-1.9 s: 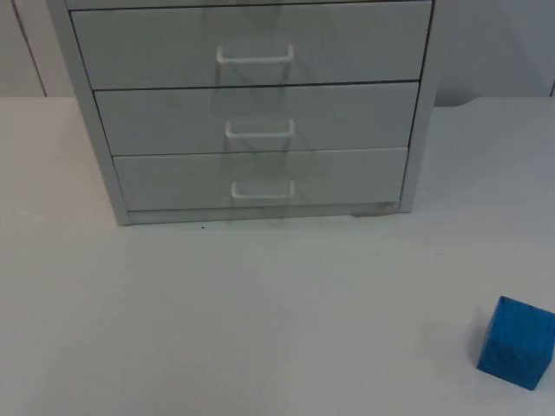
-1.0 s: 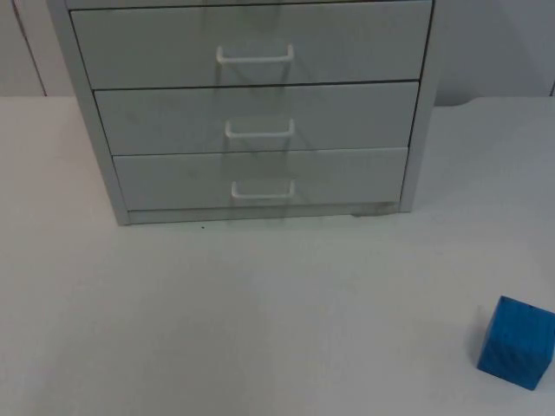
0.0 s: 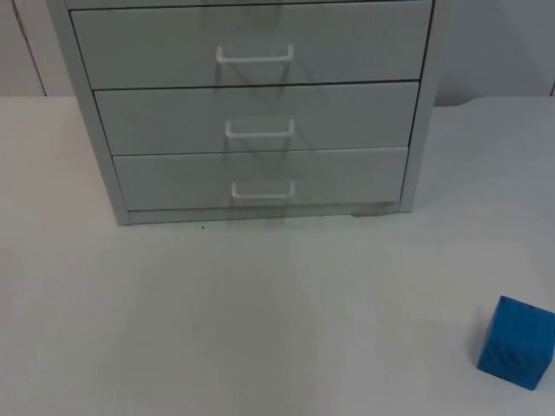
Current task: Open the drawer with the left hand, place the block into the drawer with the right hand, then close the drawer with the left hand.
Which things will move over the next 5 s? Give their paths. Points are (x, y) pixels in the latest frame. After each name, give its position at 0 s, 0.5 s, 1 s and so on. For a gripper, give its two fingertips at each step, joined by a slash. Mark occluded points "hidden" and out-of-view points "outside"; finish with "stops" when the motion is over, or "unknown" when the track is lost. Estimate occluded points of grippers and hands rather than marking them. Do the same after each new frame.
gray drawer with white handle: (261, 179) (261, 179) (261, 179) (261, 179) (261, 179) (261, 183) (258, 202) (256, 218) (255, 231) stops
robot's left gripper: outside (37, 153)/(80, 155) (250, 200)/(272, 242) (278, 225)/(288, 269) (278, 205)/(281, 246) (279, 200)/(280, 239) (272, 224)/(273, 228) (266, 314)/(266, 319) (266, 343)/(266, 348) (256, 335)/(257, 397) (239, 323)/(243, 394)

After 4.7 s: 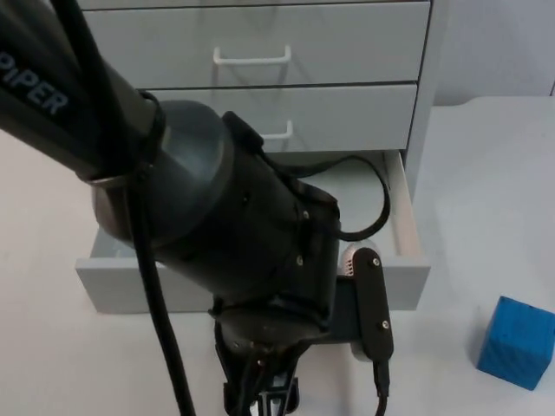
robot's left gripper: (253, 330)/(256, 397) (254, 292)/(267, 366) (258, 166)/(294, 243) (15, 58)/(86, 92) outside outside outside outside outside outside outside
robot's right gripper: outside outside outside outside outside outside outside outside (502, 290)/outside (496, 331)/outside (511, 346)/outside

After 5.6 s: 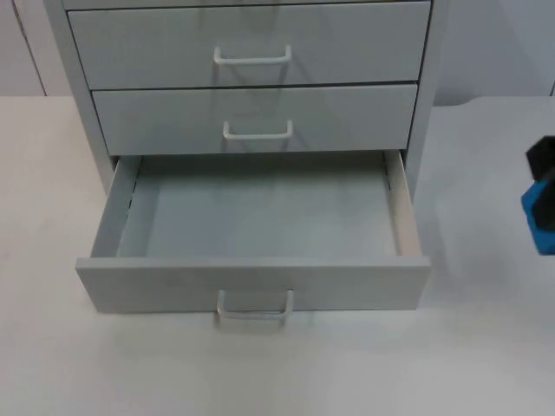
blue block: (552, 215) (491, 197) (408, 179) (339, 205) (328, 227) stops
robot's right gripper: (547, 223)/outside outside (381, 181)/(428, 175) (312, 208)/(354, 205) (304, 235)/(349, 229) (320, 199)/(381, 194) (369, 236)/(437, 219) (456, 269)/(523, 250) outside outside outside

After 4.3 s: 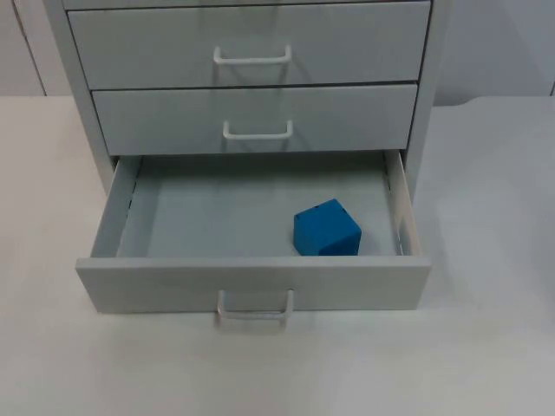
blue block: (327, 231) (327, 231) (327, 231) (327, 231) (327, 231) (327, 231) (327, 231) (327, 231) (327, 231) (327, 222) (328, 178)
gray drawer with white handle: (255, 234) (255, 234) (255, 234) (255, 234) (255, 234) (255, 234) (255, 234) (255, 234) (255, 234) (255, 229) (258, 203)
robot's left gripper: outside outside outside outside outside (45, 148)/(45, 148) (156, 224)/(156, 224) (223, 277)/(223, 277) (251, 298)/(251, 298) (244, 291)/(244, 291) (225, 223)/(225, 223)

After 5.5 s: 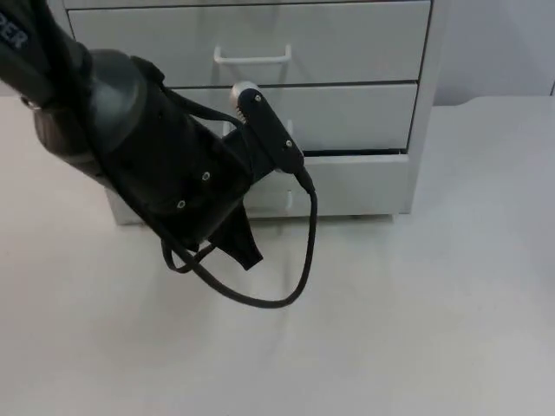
robot's left gripper: (207, 196)/(207, 196) (205, 191)/(205, 191) (213, 193)/(213, 193) (248, 179)/(248, 179) (155, 45)/(155, 45) outside outside outside outside outside outside

